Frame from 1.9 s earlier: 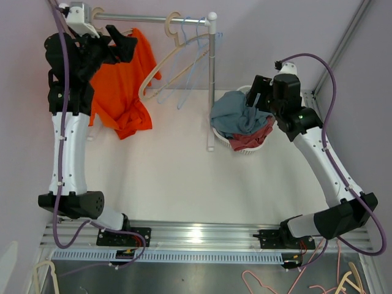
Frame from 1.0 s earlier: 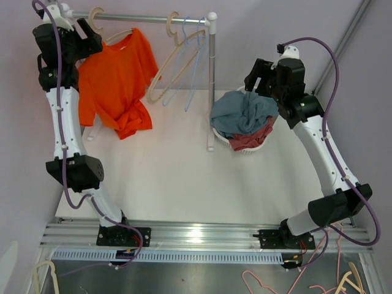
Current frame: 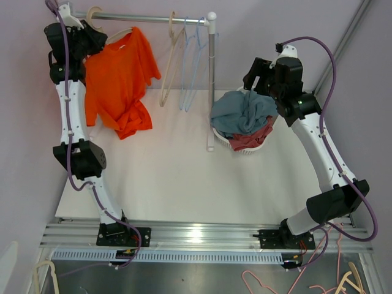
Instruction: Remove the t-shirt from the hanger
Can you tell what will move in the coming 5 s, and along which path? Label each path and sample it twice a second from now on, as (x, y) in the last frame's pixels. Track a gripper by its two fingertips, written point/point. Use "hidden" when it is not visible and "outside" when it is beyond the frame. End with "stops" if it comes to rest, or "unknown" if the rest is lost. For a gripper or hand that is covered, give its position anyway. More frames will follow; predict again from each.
orange t-shirt: (120, 85) (121, 83) (117, 83) (119, 108) (122, 129) (125, 141) (127, 152) (134, 154) (137, 149) (167, 159) (219, 157)
beige plastic hanger: (103, 55) (102, 52) (96, 51) (91, 84) (95, 110) (101, 108) (107, 102) (106, 118) (92, 167) (107, 194) (130, 195)
robot's left gripper: (104, 37)/(106, 36) (108, 33)/(108, 33) (97, 23)/(97, 23) (96, 58)/(96, 58) (97, 83)/(97, 83) (101, 90)/(101, 90) (108, 80)/(108, 80) (112, 72)/(112, 72) (95, 125)/(95, 125) (114, 161)/(114, 161) (136, 176)/(136, 176)
robot's right gripper: (245, 78)/(264, 82) (244, 79)/(263, 82) (226, 81)/(244, 77) (163, 136)/(172, 117) (119, 181)/(125, 158) (105, 178)/(105, 178) (123, 212)/(123, 212) (151, 217)/(151, 217) (166, 146)/(166, 146) (212, 129)/(212, 129) (253, 117)/(253, 117)

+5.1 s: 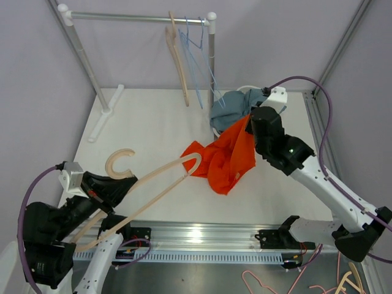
orange t-shirt: (227, 156) (256, 115) (262, 99) (256, 112) (249, 122) stops
beige plastic hanger: (134, 195) (124, 162) (122, 124) (126, 96) (129, 78) (131, 69) (137, 61) (147, 52) (155, 55) (159, 58) (161, 59)
robot's left gripper: (136, 174)/(136, 174) (126, 134)/(126, 134) (119, 103)/(119, 103) (121, 71)/(121, 71) (124, 52)/(124, 52) (126, 44)/(126, 44) (131, 36)/(131, 36) (147, 21)/(147, 21) (158, 33)/(158, 33) (158, 42)/(160, 42) (113, 49)/(139, 43)
robot's right gripper: (254, 114)/(254, 114) (282, 37)/(282, 37) outside (269, 47)/(269, 47) (241, 125)/(241, 125) (242, 123)/(245, 124) (241, 107)/(261, 110) (247, 96)/(271, 99) (253, 95)/(277, 99) (252, 97)/(275, 101) (255, 94)/(279, 98)

